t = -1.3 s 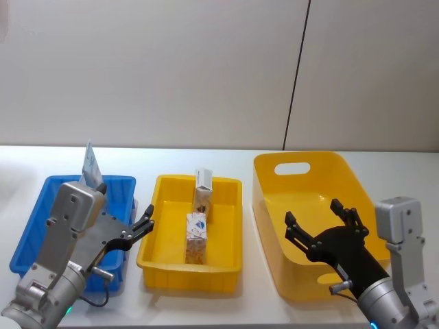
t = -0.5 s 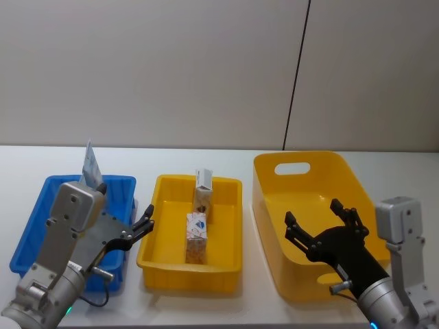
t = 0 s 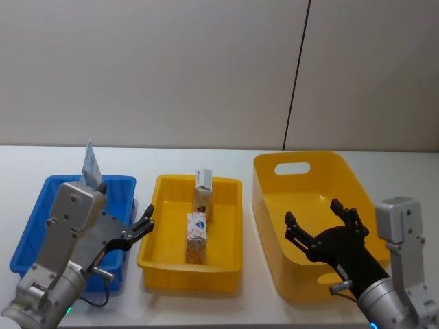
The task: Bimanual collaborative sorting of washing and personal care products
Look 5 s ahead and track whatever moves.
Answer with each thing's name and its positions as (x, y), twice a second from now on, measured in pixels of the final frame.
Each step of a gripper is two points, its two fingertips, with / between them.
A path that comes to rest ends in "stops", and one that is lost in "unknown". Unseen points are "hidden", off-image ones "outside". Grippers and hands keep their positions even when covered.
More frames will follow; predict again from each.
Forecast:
robot's right gripper: (288, 215)/(332, 201) (283, 213)/(326, 198) (262, 209)/(303, 194) (230, 203)/(271, 191) (209, 207)/(249, 198) (190, 216)/(231, 209) (182, 224)/(223, 218) (183, 229)/(224, 223) (189, 233)/(229, 225) (188, 230)/(225, 222) (189, 225)/(207, 221)

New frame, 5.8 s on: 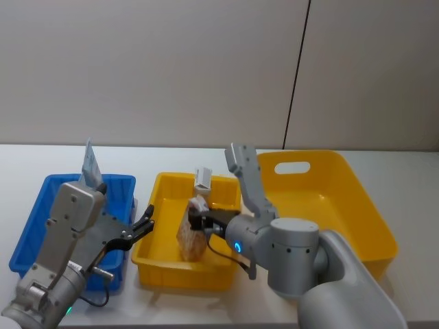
pink patterned carton: (193, 229) (207, 192) (242, 164) (297, 172) (332, 196) (339, 245) (339, 259) stops
robot's left gripper: (106, 187)/(150, 209) (106, 187)/(150, 209) (106, 187)/(150, 209) (106, 187)/(150, 209) (106, 187)/(150, 209) (106, 187)/(150, 209) (106, 187)/(150, 209) (106, 187)/(150, 209) (106, 187)/(150, 209) (106, 186)/(150, 208) (95, 177)/(140, 198)
robot's right gripper: (192, 207)/(202, 206) (201, 165)/(212, 164) (242, 139)/(253, 138) (302, 151)/(314, 150) (328, 167)/(351, 165) (321, 169)/(363, 163) (299, 162)/(343, 148) (268, 175)/(310, 152) (264, 193)/(304, 168) (263, 199)/(303, 173) (263, 200)/(303, 175)

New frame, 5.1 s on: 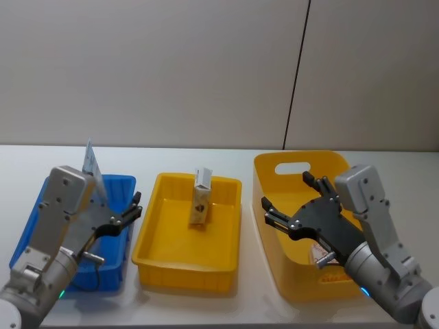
light blue and white tube with red logo: (86, 221) (86, 221) (86, 221) (86, 221) (86, 221) (87, 221) (86, 207) (96, 183) (116, 162) (154, 153) (193, 146)
robot's left gripper: (92, 175)/(137, 195) (74, 174)/(120, 190) (61, 187)/(106, 198) (59, 199)/(103, 206) (66, 210)/(103, 214) (78, 215)/(97, 217) (78, 197)/(93, 201) (88, 165)/(101, 170) (113, 151)/(126, 157) (155, 142)/(166, 149) (197, 134)/(207, 142)

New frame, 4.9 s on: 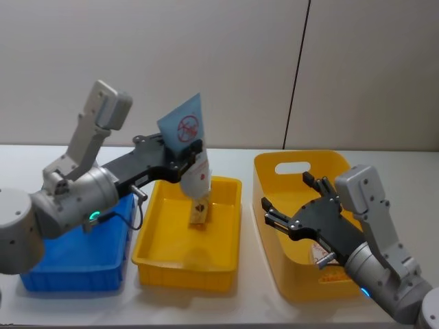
light blue and white tube with red logo: (189, 147) (211, 143) (215, 142) (219, 141) (219, 141) (218, 141) (218, 141) (234, 139) (254, 137) (274, 135) (302, 170)
robot's left gripper: (190, 135)/(200, 143) (213, 131)/(223, 140) (220, 130)/(229, 138) (221, 129)/(231, 138) (222, 129)/(232, 138) (222, 129)/(232, 138) (222, 128)/(233, 138) (215, 122)/(242, 145) (212, 120)/(244, 148) stops
robot's right gripper: (263, 201)/(303, 175) (261, 201)/(301, 175) (249, 197)/(287, 168) (236, 185)/(273, 155) (222, 176)/(258, 147) (205, 171)/(238, 144) (196, 163)/(215, 146) (200, 157)/(209, 149) (219, 150)/(226, 145) (263, 144)/(270, 141) (311, 147)/(324, 143)

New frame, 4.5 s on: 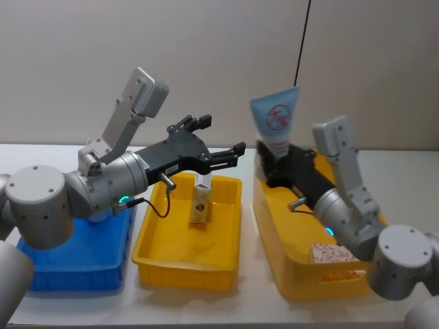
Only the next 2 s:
light blue and white tube with red logo: (274, 135) (302, 170) (330, 204) (315, 212) (312, 212)
robot's right gripper: (263, 144)/(270, 141) (311, 147)/(324, 143) (324, 152)/(359, 144) (328, 155)/(370, 145) (330, 155)/(372, 146)

